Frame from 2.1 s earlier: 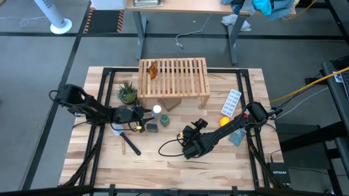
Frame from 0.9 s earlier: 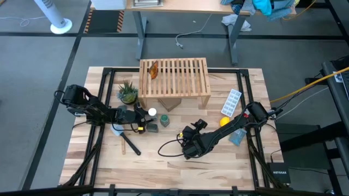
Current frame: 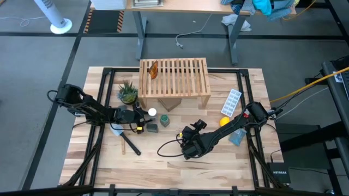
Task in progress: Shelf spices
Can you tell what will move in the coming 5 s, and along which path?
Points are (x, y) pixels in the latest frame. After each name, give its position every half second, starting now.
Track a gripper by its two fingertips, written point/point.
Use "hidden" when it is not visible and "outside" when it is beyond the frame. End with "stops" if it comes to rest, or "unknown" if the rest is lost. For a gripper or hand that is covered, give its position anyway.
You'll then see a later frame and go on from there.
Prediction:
robot's right gripper: (184, 133)/(190, 124) (184, 133)/(190, 124) (185, 133)/(191, 125) (180, 130)/(187, 122) (187, 131)/(193, 122) (199, 124)/(205, 115) (199, 128)/(201, 117) (201, 121)/(203, 111) (202, 116)/(205, 107) stops

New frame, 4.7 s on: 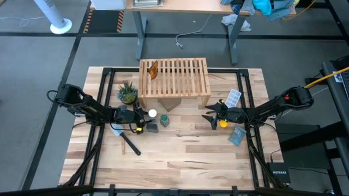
robot's left gripper: (151, 114)/(152, 121) (151, 115)/(151, 121) (150, 113)/(152, 123) (148, 110)/(150, 122) (143, 103)/(146, 115) (141, 96)/(145, 108) (138, 86)/(144, 98) (143, 71)/(151, 81) (151, 65)/(159, 75) (152, 66)/(155, 69) (153, 69)/(153, 69)

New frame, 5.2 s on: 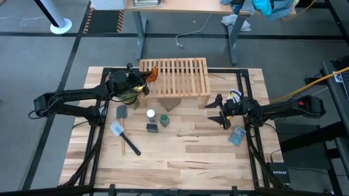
brown toy chicken wing: (152, 75) (144, 88) (139, 98) (138, 106) (138, 112) (138, 119) (139, 123) stops
robot's left gripper: (151, 71)/(151, 71) (143, 85)/(143, 85) (138, 95)/(138, 95) (137, 103)/(137, 103) (136, 114)/(136, 114) (138, 120)/(138, 120) (140, 121)/(140, 121) (140, 121)/(140, 122) (141, 123)/(142, 125) (142, 119)/(144, 124) (143, 116)/(145, 122)
robot's right gripper: (208, 118)/(205, 107) (214, 116)/(211, 106) (216, 116)/(213, 106) stops

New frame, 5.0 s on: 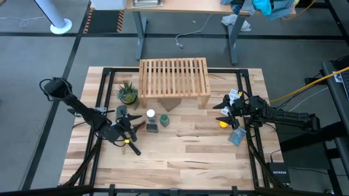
robot's left gripper: (143, 116)/(145, 122) (135, 104)/(138, 110) (126, 101)/(127, 109) (126, 113)/(125, 120) (132, 108)/(132, 115) (134, 102)/(135, 109) stops
robot's right gripper: (216, 118)/(213, 108) (216, 119)/(213, 109) (216, 120)/(213, 110) (216, 120)/(213, 110) (217, 120)/(213, 110) (213, 126)/(209, 115) (194, 127)/(191, 115) (174, 126)/(173, 114) (174, 124)/(174, 114) (169, 122)/(170, 112) (168, 125)/(168, 115)

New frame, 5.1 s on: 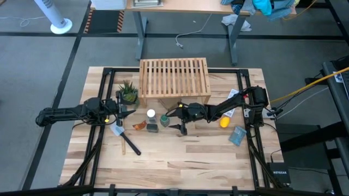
green-capped spice jar: (165, 121) (162, 124) (162, 124) (162, 124) (162, 125) (160, 120) (158, 115) (151, 96) (151, 82) stops
robot's right gripper: (168, 127)/(168, 117) (167, 131)/(166, 121) (166, 127)/(167, 117) (161, 129)/(162, 119) (159, 129)/(160, 121) (158, 129)/(159, 122) (155, 122)/(156, 115) (146, 102)/(146, 94) (148, 85)/(148, 78) (148, 88)/(148, 81) (147, 88)/(148, 77)

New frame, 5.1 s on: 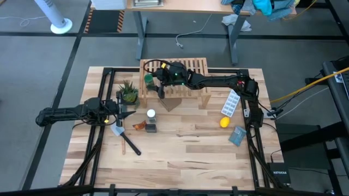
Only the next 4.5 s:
robot's right gripper: (146, 87)/(147, 76) (145, 85)/(146, 75) (144, 83)/(146, 73) (144, 81)/(145, 71) (143, 78)/(145, 67) (151, 114)/(148, 104) (172, 129)/(173, 119) (164, 117)/(166, 109) (160, 119)/(161, 112) (160, 121)/(161, 113)

